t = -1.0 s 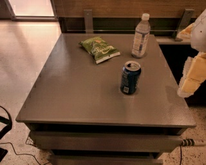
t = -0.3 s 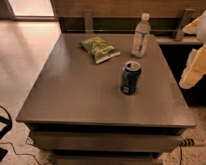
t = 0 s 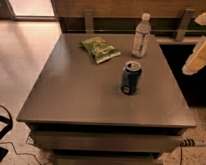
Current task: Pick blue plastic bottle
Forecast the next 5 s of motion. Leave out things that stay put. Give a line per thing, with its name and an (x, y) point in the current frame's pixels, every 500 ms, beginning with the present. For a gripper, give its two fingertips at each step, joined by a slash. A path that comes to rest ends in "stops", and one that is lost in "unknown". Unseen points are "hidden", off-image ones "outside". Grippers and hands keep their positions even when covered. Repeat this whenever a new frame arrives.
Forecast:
robot gripper: (186, 71)/(196, 20) (172, 57)/(191, 13) (168, 52)/(193, 13) (168, 52)/(198, 16) (168, 52)/(199, 17) (163, 48)/(193, 15) (157, 45)/(184, 16) (150, 43)/(174, 18) (145, 41)/(167, 21) (142, 41)/(161, 24) (138, 41)/(155, 27)

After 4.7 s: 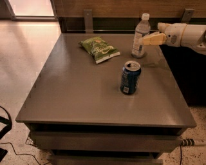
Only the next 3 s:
clear plastic water bottle: (141, 37) (141, 37) (141, 37) (140, 37) (140, 34) (140, 30) (140, 26)
robot gripper: (140, 41)/(159, 25) (137, 41)/(152, 28) (135, 38)/(146, 31) (134, 38)/(144, 31) (134, 35)/(143, 28) (135, 31)/(144, 24) (135, 27)/(144, 20)

